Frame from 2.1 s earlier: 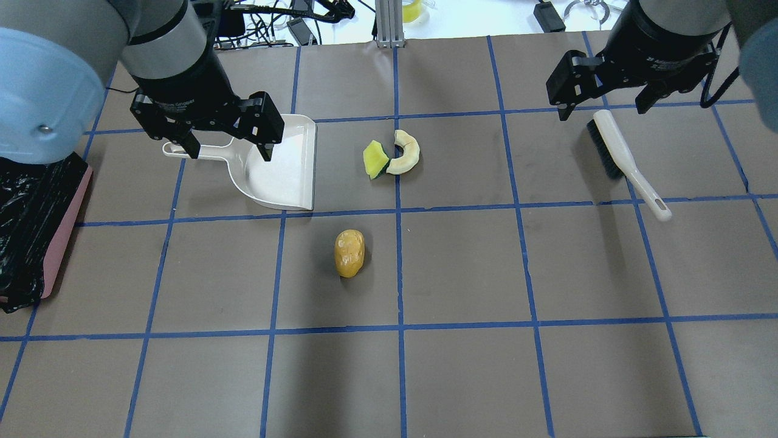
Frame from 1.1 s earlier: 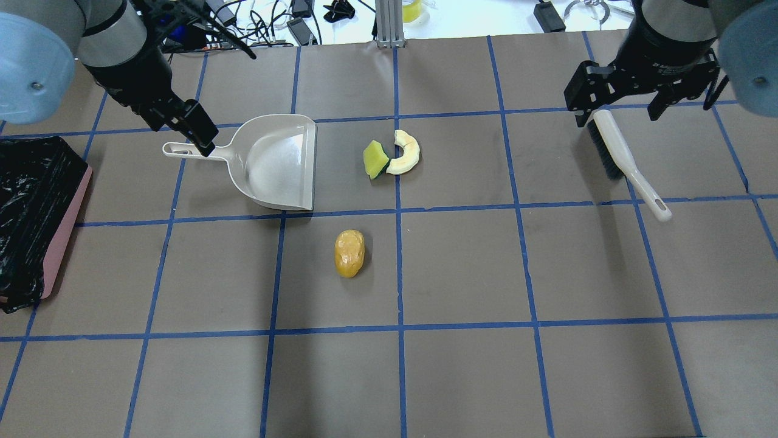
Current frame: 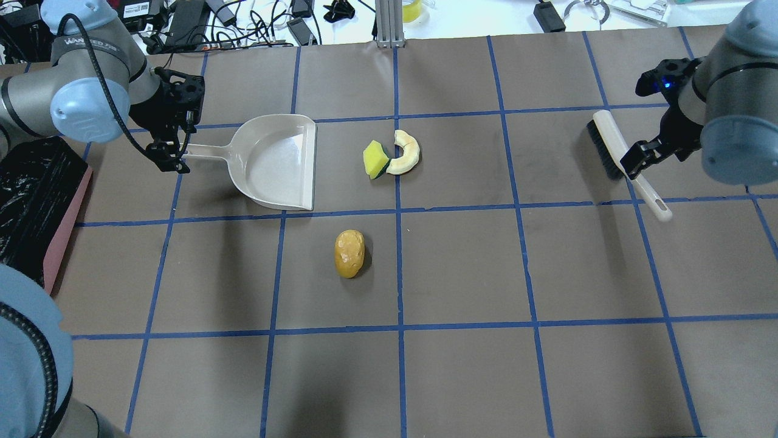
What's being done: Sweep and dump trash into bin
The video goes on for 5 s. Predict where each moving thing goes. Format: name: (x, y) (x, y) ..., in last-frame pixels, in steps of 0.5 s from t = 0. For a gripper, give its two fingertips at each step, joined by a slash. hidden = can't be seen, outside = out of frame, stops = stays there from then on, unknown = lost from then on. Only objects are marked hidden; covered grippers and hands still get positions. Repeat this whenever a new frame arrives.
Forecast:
white brush with black bristles: (624, 159) (624, 159) (624, 159) (624, 159) (623, 160) (624, 159) (605, 149) (535, 150) (481, 161) (456, 159) (434, 157)
robot's left gripper: (195, 137)/(189, 173) (198, 131)/(193, 167) (198, 135)/(193, 170) (196, 145)/(192, 178) (195, 150)/(192, 167) (192, 148)/(190, 161) (197, 149)/(195, 162) (197, 152)/(195, 165) (198, 153)/(196, 167) (198, 154)/(196, 167) (190, 150)/(189, 163)
robot's right gripper: (630, 175)/(676, 159) (634, 193)/(677, 179) (632, 200)/(673, 187) (630, 204)/(668, 193) (637, 204)/(658, 197) (641, 203)/(653, 200) (622, 191)/(635, 189) (538, 192)/(551, 192) (483, 204)/(496, 203) (450, 201)/(462, 200) (429, 196)/(442, 195)

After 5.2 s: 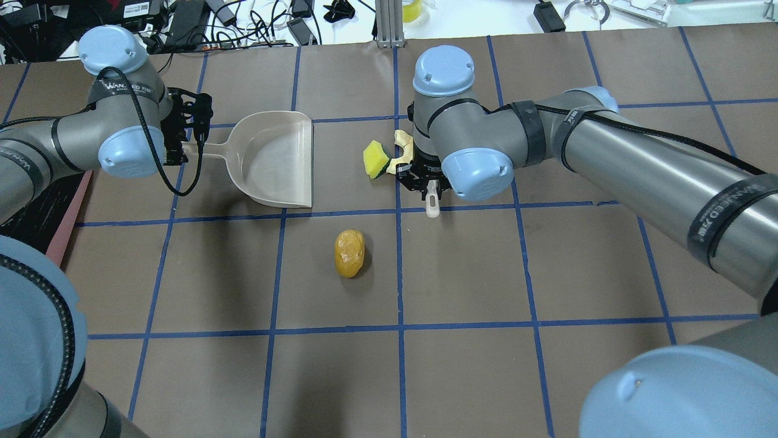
white dustpan: (258, 158) (260, 157) (264, 158) (263, 160) (257, 168) (252, 176) (249, 198) (250, 232) (250, 244) stops
white brush with black bristles: (427, 156) (385, 157) (346, 160) (319, 163) (323, 156) (326, 150) (349, 144) (387, 180) (386, 227) (376, 249) (368, 261)
yellow sponge piece: (376, 159) (350, 160) (325, 158) hidden hidden hidden (266, 173) (267, 205) (265, 217) stops
pale curved peel piece: (404, 152) (372, 155) hidden hidden hidden hidden (283, 186) (284, 217) (284, 227) stops
robot's left gripper: (189, 150)/(187, 163) (192, 151)/(191, 165) (196, 154)/(195, 168) (196, 155)/(195, 168) (195, 155)/(194, 168) (186, 158)/(184, 172) (177, 185)/(174, 200) (175, 223)/(172, 239) (170, 237)/(167, 252) (174, 241)/(171, 257) (175, 243)/(173, 259)
robot's right gripper: (424, 197)/(436, 197) (386, 198)/(398, 198) (340, 202)/(352, 203) (301, 207)/(313, 209) (283, 208)/(296, 210) (293, 206)/(306, 208) (342, 185)/(356, 188) (380, 225)/(394, 228) (376, 278)/(390, 281) (358, 303)/(372, 306) (354, 309)/(367, 312)

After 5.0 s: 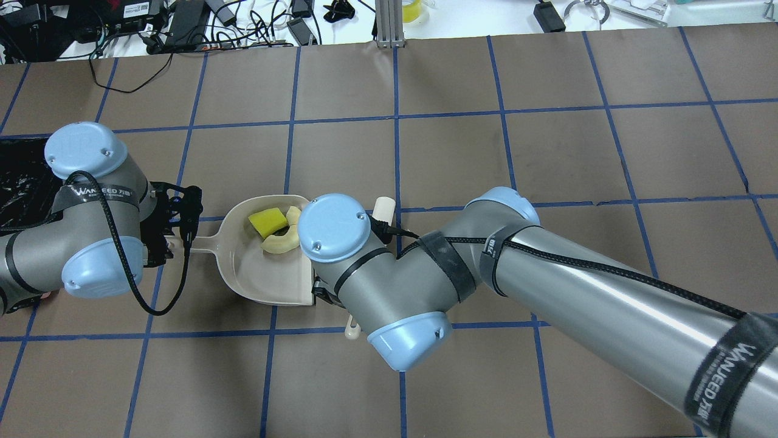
white dustpan: (253, 248) (252, 248) (251, 248) (248, 246) (235, 245) (205, 233) (100, 196) hidden hidden hidden hidden
white brush with black bristles: (367, 262) (326, 248) (289, 236) (286, 237) (296, 230) (365, 176) (469, 113) (529, 109) (581, 115) (617, 124) (617, 131)
yellow sponge piece: (267, 223) hidden hidden hidden hidden (210, 213) (116, 173) hidden hidden hidden hidden
pale curved peel piece: (284, 232) hidden hidden hidden hidden (238, 215) (143, 177) hidden hidden hidden hidden
orange-brown potato: hidden hidden hidden (265, 208) hidden (218, 196) (114, 151) hidden hidden hidden hidden
robot's left gripper: (175, 243)/(173, 259) (175, 243)/(173, 258) (174, 242)/(171, 258) (170, 239)/(168, 255) (159, 239)/(157, 255) (126, 230)/(123, 246) (12, 195)/(7, 212) outside outside outside outside
robot's right gripper: (353, 309)/(366, 311) (312, 296)/(326, 300) (268, 281)/(281, 285) (260, 283)/(273, 287) (279, 279)/(292, 283) (353, 228)/(367, 230) (465, 164)/(480, 165) (558, 140)/(574, 139) (614, 149)/(628, 148) (627, 169)/(640, 167) (626, 175)/(639, 173)

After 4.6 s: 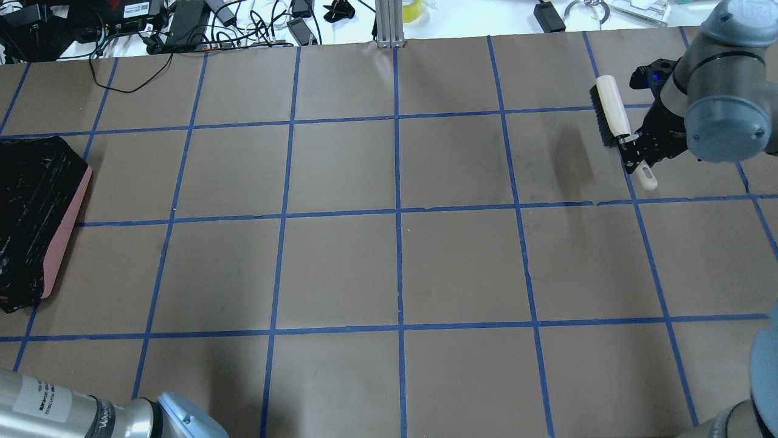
white dustpan: hidden hidden hidden hidden hidden hidden (1, 127) (34, 126) (163, 115) (234, 127) (246, 136)
white brush with black bristles: (619, 127) (617, 133) (615, 138) (613, 142) (613, 145) stops
robot's left gripper: outside outside outside outside outside outside outside outside (86, 90)/(81, 107) (161, 121)/(158, 135) (181, 123)/(178, 136)
robot's right gripper: (628, 170)/(641, 169) (626, 175)/(639, 174) (624, 181)/(637, 180) (623, 184)/(636, 183) (621, 186)/(634, 185) (619, 186)/(635, 185) (615, 178)/(651, 176) (648, 143)/(703, 137) (630, 89)/(693, 86) (581, 86)/(643, 81) (545, 111)/(607, 101)

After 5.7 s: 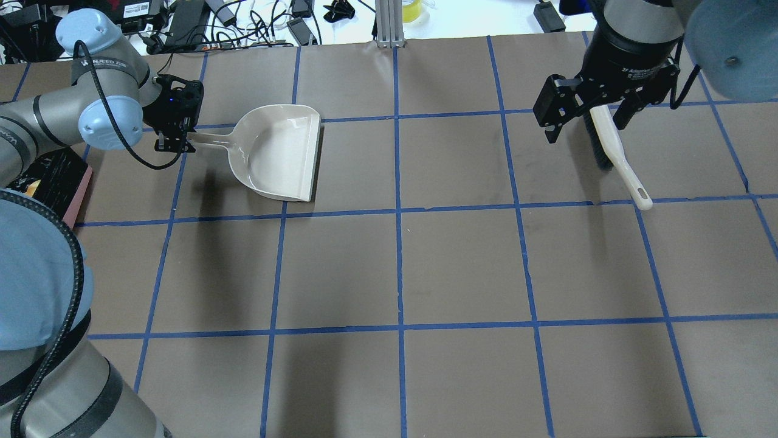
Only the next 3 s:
robot's left gripper: (198, 141)/(195, 154) (200, 137)/(197, 152) (187, 119)/(184, 143) (164, 122)/(180, 155) (136, 138)/(184, 155) (123, 149)/(188, 154) (138, 139)/(203, 137)

